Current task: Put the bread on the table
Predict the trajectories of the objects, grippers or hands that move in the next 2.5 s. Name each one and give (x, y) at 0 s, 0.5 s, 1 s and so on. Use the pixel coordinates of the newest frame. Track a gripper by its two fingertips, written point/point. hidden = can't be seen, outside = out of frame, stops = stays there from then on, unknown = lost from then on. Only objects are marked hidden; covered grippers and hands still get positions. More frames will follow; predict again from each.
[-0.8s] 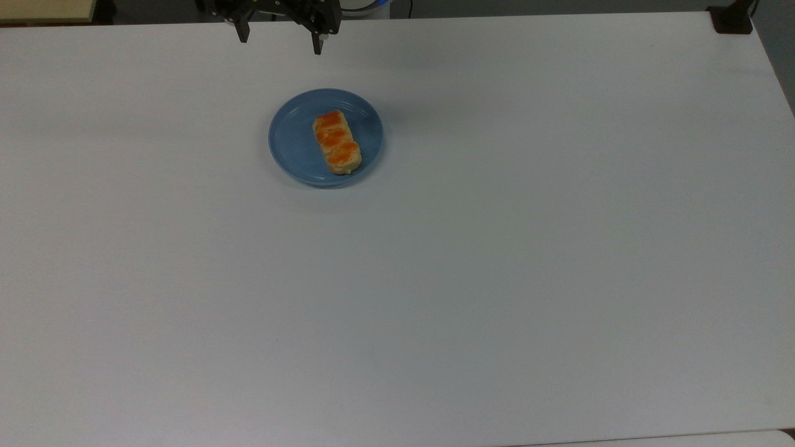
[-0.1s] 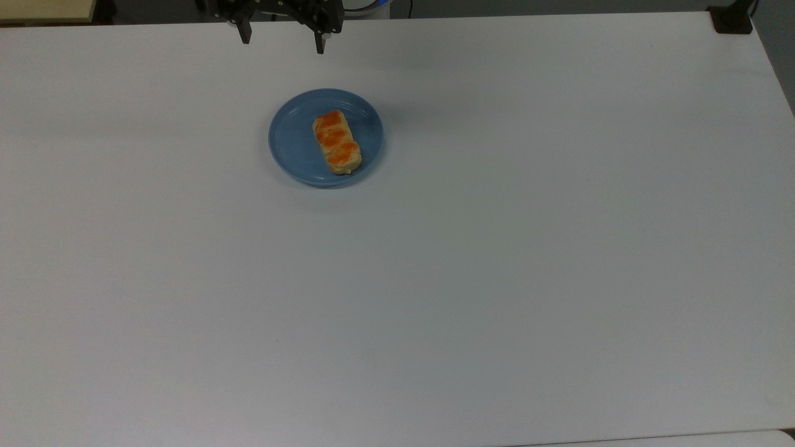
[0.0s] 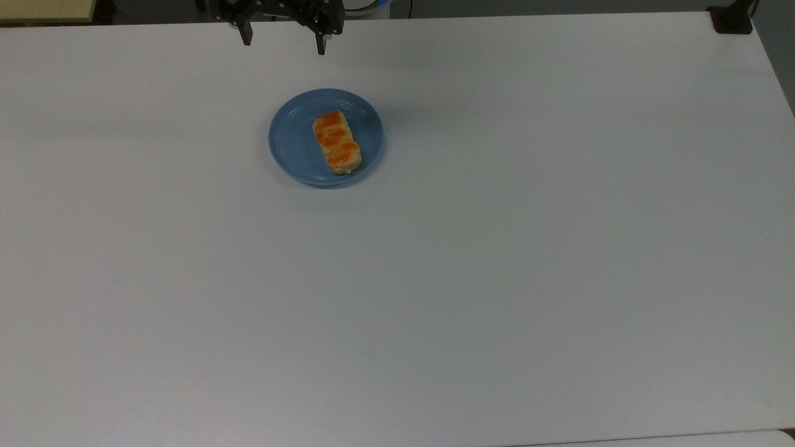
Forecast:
toasted bread: (337, 142) (337, 142) (336, 142) (331, 143) (365, 143) (463, 183)
gripper: (254, 41)/(319, 49) (271, 95)/(328, 95) (305, 130)/(356, 122) (316, 146)/(350, 141) (356, 138)/(372, 136) (451, 180)/(475, 177)

